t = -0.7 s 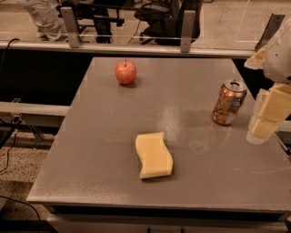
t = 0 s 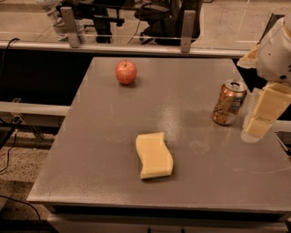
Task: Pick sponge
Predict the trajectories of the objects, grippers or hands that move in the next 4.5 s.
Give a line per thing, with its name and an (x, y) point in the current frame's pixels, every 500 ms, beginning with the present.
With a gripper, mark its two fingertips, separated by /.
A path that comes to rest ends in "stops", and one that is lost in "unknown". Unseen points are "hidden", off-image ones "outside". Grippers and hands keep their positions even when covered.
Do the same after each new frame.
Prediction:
yellow sponge: (154, 155) (154, 155) (154, 155) (154, 155) (154, 155) (154, 155) (154, 155) (155, 154) (156, 138) (156, 125)
robot gripper: (249, 139)/(238, 64) (227, 142)/(209, 70) (206, 149)/(181, 81) (190, 162)/(161, 97) (182, 172)/(151, 109) (176, 179)/(146, 121) (171, 186)/(140, 132) (165, 175)/(147, 137) (164, 157)/(150, 122) (165, 142)/(151, 109)

